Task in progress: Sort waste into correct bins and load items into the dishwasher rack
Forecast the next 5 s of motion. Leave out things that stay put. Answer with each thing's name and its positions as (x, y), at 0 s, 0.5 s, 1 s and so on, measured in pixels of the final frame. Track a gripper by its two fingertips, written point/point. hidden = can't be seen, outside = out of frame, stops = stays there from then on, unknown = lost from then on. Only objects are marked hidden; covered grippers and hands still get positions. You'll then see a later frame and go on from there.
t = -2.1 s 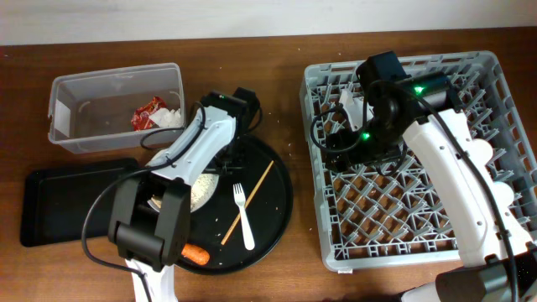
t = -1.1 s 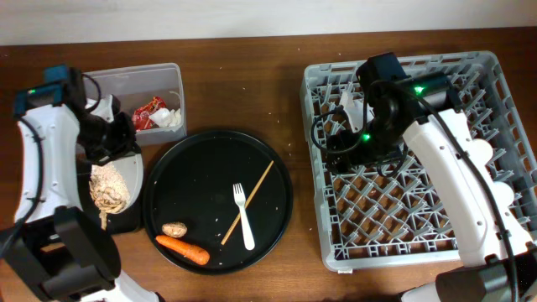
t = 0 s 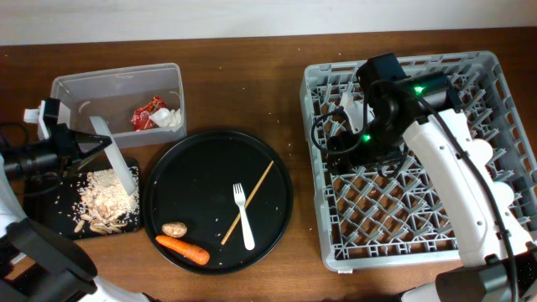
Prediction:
light grey plate: (113, 156) (108, 152) (147, 163) (208, 181) (224, 188) (224, 189) (226, 189) (262, 157) (298, 142) (332, 131) (342, 128)
robot's left gripper: (111, 139)/(111, 139) (104, 139)/(104, 139) (114, 136)/(114, 136) (242, 170)/(242, 170) (250, 198)/(256, 200) (117, 207)/(139, 195) (104, 213)/(128, 197) stops
robot's right gripper: (330, 170)/(362, 164) (330, 170)/(362, 164) (330, 171)/(362, 164) (330, 171)/(362, 165) (331, 172)/(363, 165) (277, 174)/(314, 162) (260, 189)/(274, 186) (284, 170)/(284, 170) (403, 104)/(403, 104) (374, 134)/(374, 134) (317, 154)/(338, 153)

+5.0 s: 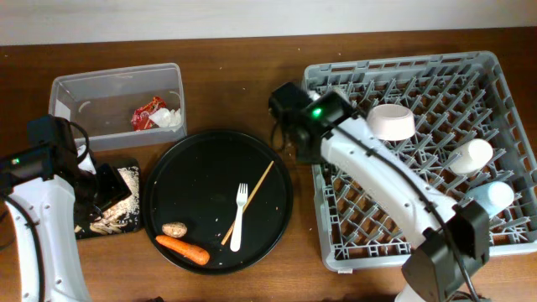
white plastic fork: (239, 217) (239, 217) (239, 217) (239, 217) (239, 217) (240, 217) (245, 218) (261, 217) (293, 216) (325, 214) hidden
wooden chopstick: (248, 202) (248, 202) (248, 202) (248, 202) (248, 202) (248, 202) (251, 205) (257, 208) stops
robot's left gripper: (104, 212)/(129, 196) (104, 212)/(129, 196) (104, 212)/(129, 196) (103, 213)/(129, 195) (123, 203)/(153, 188) stops
robot's right gripper: (321, 152)/(340, 151) (395, 130)/(398, 131) (354, 134)/(354, 134) (360, 140)/(370, 140) (291, 174)/(323, 166) (233, 207)/(256, 206) (244, 215)/(249, 215) (259, 208)/(261, 208) (332, 185)/(333, 185) (334, 190)/(343, 189) (253, 197)/(270, 196)

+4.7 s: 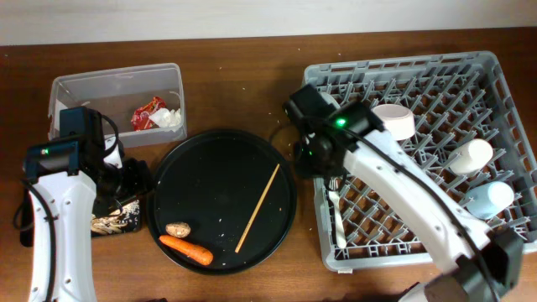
wooden chopstick: (257, 208) (258, 209) (263, 211) (276, 201) (312, 197) (341, 194) (334, 196) (328, 198) stops
robot's left gripper: (123, 205)/(154, 189) (123, 205)/(154, 190) (123, 205)/(154, 189) (123, 205)/(154, 189) (123, 205)/(154, 189) (123, 205)/(154, 190) (123, 205)/(154, 190) (136, 212)/(166, 196) (177, 234)/(203, 217) (177, 231)/(198, 213) (183, 223)/(188, 219)
robot's right gripper: (305, 169)/(320, 168) (251, 211)/(267, 211) (260, 215)/(266, 215) (270, 203)/(271, 203) (314, 187)/(315, 186) (341, 190)/(343, 190) (331, 187)/(345, 185) (346, 175)/(387, 172) (379, 179)/(421, 180) stops

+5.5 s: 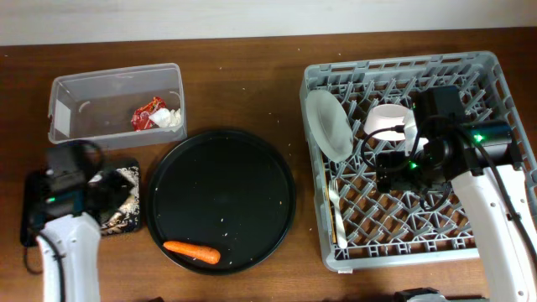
orange carrot: (193, 252) (193, 252) (193, 252) (195, 248) (195, 238) (141, 208) (86, 220) (81, 234) stops
robot's left gripper: (122, 194)/(126, 190) (84, 218)/(88, 210) (188, 238)/(209, 216) (187, 260)/(206, 236) (192, 242)/(199, 234) (149, 190)/(156, 183) (69, 229)/(71, 219) (81, 240)/(86, 216) (165, 187)/(202, 172) (121, 211)/(171, 202) (119, 220)/(169, 212)
robot's right gripper: (379, 182)/(420, 183) (379, 184)/(421, 185) (379, 184)/(421, 185) (379, 187)/(420, 188) (379, 187)/(420, 188) (379, 188)/(420, 188) (379, 188)/(420, 188) (379, 190)/(421, 190) (361, 170)/(405, 171) (382, 175)/(431, 170) (388, 203)/(438, 199)

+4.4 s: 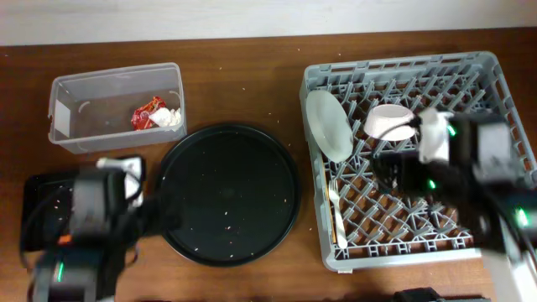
robot's left gripper: (131, 207)/(178, 199) (119, 220)/(169, 212) (119, 220)/(169, 212) (119, 220)/(169, 212) (118, 220)/(169, 212) (119, 224)/(169, 216) (140, 191)/(184, 190) (135, 194)/(179, 190) stops
robot's right gripper: (374, 163)/(421, 160) (388, 203)/(438, 199) (391, 201)/(440, 197) (380, 177)/(425, 173) (376, 183)/(420, 181) stops

